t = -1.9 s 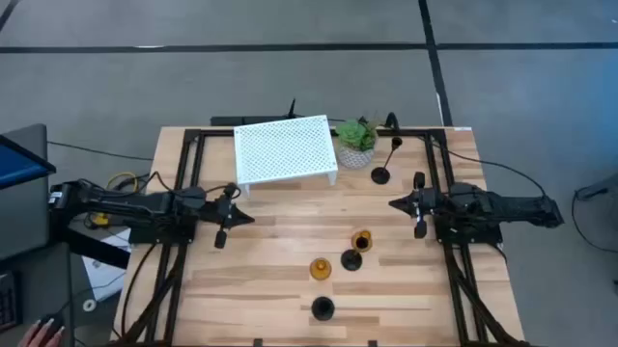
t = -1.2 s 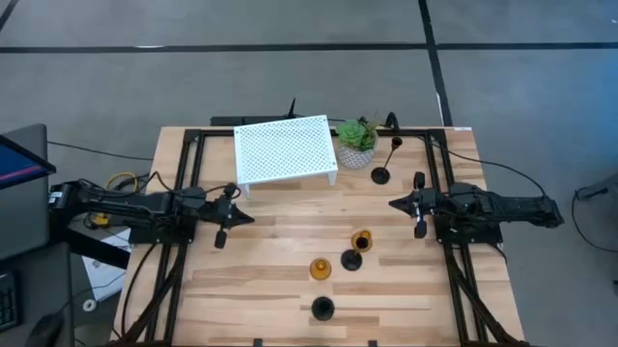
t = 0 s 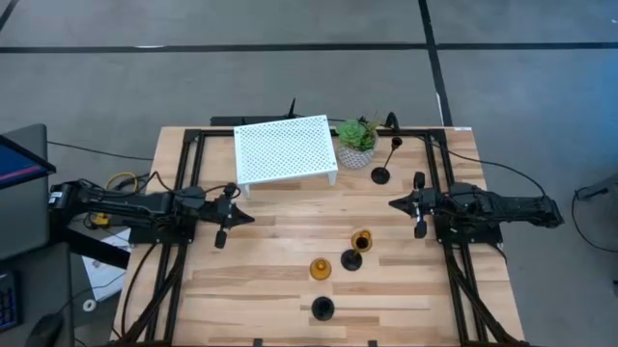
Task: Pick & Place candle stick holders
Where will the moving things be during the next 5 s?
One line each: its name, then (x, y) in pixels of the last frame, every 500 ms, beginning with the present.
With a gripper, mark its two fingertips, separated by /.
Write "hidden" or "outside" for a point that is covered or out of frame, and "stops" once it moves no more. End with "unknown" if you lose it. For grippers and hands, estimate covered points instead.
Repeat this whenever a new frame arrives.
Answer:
robot's left gripper: (256, 220)/(256, 220) (256, 220)/(256, 220) (256, 219)/(256, 219) (256, 215)/(256, 216) (254, 206)/(254, 206) (254, 203)/(254, 203) (250, 192)/(250, 192) (264, 183)/(264, 183) (273, 171)/(273, 171) (266, 160)/(266, 160) (266, 160)/(266, 160)
robot's right gripper: (388, 203)/(388, 203) (388, 203)/(388, 203) (388, 203)/(388, 203) (388, 202)/(388, 202) (389, 202)/(389, 202) (389, 196)/(389, 196) (390, 191)/(390, 191) (403, 172)/(403, 172) (393, 170)/(393, 170) (400, 162)/(400, 162) (386, 162)/(395, 156)

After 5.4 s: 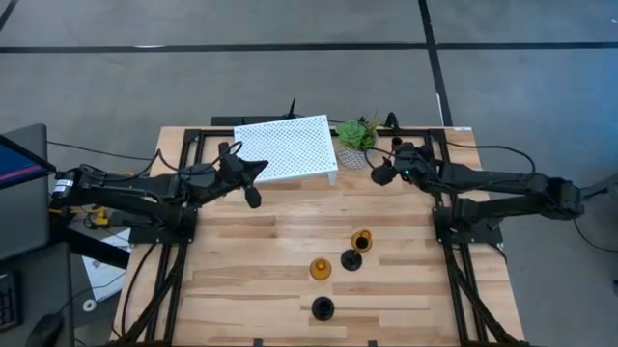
black candlestick holder: (386, 163) (386, 163) (388, 162) (385, 157) (374, 150) (347, 146) (323, 155) (314, 161) stops
robot's left gripper: (266, 160)/(266, 160) (266, 160)/(266, 160) (266, 160)/(266, 160) (266, 160)/(266, 160) (266, 160)/(266, 160) (268, 163)/(268, 163) (284, 165)/(286, 171) (297, 164)/(300, 172) (294, 159)/(297, 167) (298, 166)/(300, 171) (310, 159)/(311, 165)
robot's right gripper: (383, 157)/(397, 151) (384, 152)/(392, 149) (388, 151)/(388, 151) (391, 151)/(391, 150) (382, 134)/(382, 134) (342, 132)/(342, 132) (316, 147)/(316, 147) (309, 151)/(309, 151) stops

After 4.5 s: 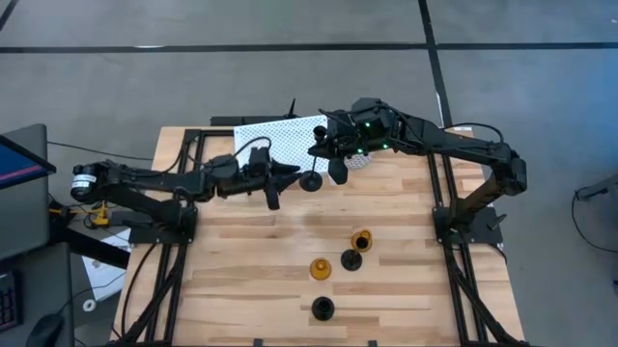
black candlestick holder: (314, 162) (314, 162) (314, 162) (314, 162) (314, 162) (296, 145) (279, 127) (252, 116) (247, 117) stops
robot's left gripper: (298, 166)/(300, 171) (310, 159)/(311, 165) (315, 162)/(316, 168) (315, 159)/(316, 164) (316, 161)/(316, 162) (309, 154)/(309, 154) (278, 126)/(279, 127) (253, 116)/(253, 116) (243, 117)/(243, 118) (248, 119)/(249, 119) (249, 119)/(251, 119)
robot's right gripper: (309, 151)/(309, 151) (309, 151)/(309, 151) (309, 152)/(309, 151) (309, 151)/(309, 151) (309, 152)/(309, 150) (334, 143)/(336, 133) (365, 129)/(365, 128) (379, 134)/(379, 134) stops

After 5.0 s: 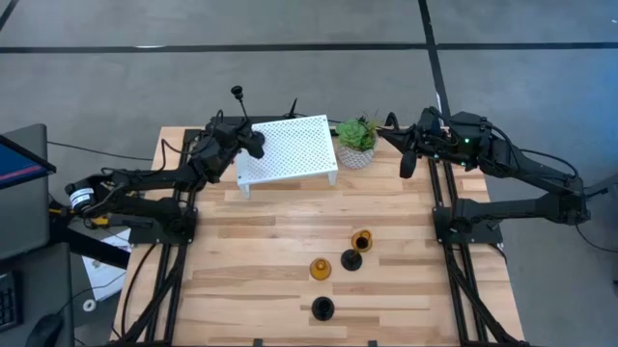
robot's left gripper: (249, 119)/(251, 119) (248, 118)/(252, 120) (237, 111)/(247, 115) (241, 127)/(249, 135) (260, 170)/(261, 178) (268, 201)/(268, 204) (269, 218)/(269, 218) (272, 230)/(272, 230) (271, 244)/(271, 244) stops
robot's right gripper: (382, 134)/(382, 134) (382, 137)/(382, 137) (382, 139)/(382, 139) (382, 140)/(382, 140) (379, 151)/(379, 151) (377, 178)/(377, 178) (381, 212)/(381, 212) (390, 229)/(390, 229) (388, 241)/(388, 241) (374, 245)/(374, 245) (374, 238)/(374, 238)

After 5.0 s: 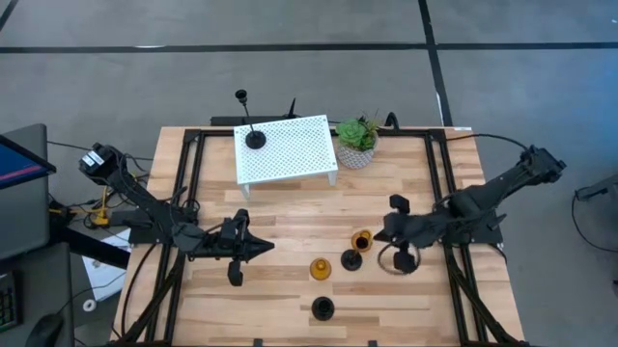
black candlestick holder: (355, 254) (355, 254) (355, 254) (355, 254) (357, 260) (357, 259) (354, 230) (346, 190) (321, 147) (315, 118) (318, 111)
robot's left gripper: (271, 245)/(271, 245) (271, 244)/(271, 245) (271, 245)/(271, 245) (271, 245)/(271, 245) (271, 245)/(271, 245) (271, 245)/(271, 245) (271, 244)/(271, 245) (271, 240)/(271, 240) (263, 220)/(263, 220) (256, 202)/(256, 202) (256, 189)/(256, 189)
robot's right gripper: (374, 238)/(374, 238) (377, 242)/(377, 242) (368, 250)/(367, 243) (357, 260)/(355, 244) (354, 257)/(353, 251) (354, 247)/(354, 247) (357, 221)/(357, 221) (348, 177)/(348, 177) (318, 127)/(318, 127) (310, 101)/(310, 101) (314, 95)/(314, 95)

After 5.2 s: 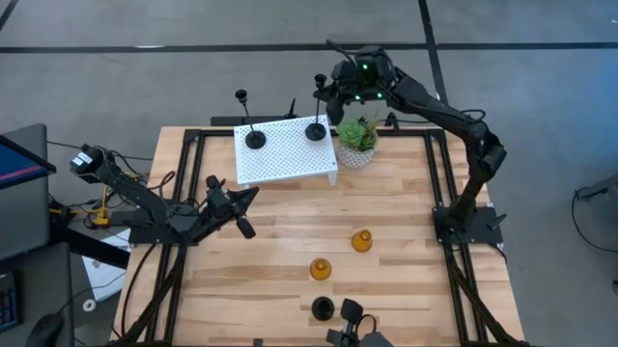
robot's left gripper: (256, 187)/(256, 187) (256, 187)/(256, 187) (256, 187)/(256, 187) (256, 187)/(256, 187) (256, 187)/(256, 187) (256, 187)/(256, 187) (269, 216)/(269, 217) (281, 246)/(281, 246) (294, 268)/(294, 269) (298, 288)/(298, 288) (298, 293)/(298, 293)
robot's right gripper: (314, 94)/(314, 94) (307, 102)/(307, 102) (310, 98)/(310, 98) (310, 98)/(310, 97) (309, 101)/(311, 95) (334, 106)/(338, 93) (376, 133)/(376, 129) (380, 164)/(380, 164) (375, 194)/(375, 194) (377, 216)/(377, 216) (374, 232)/(374, 232)

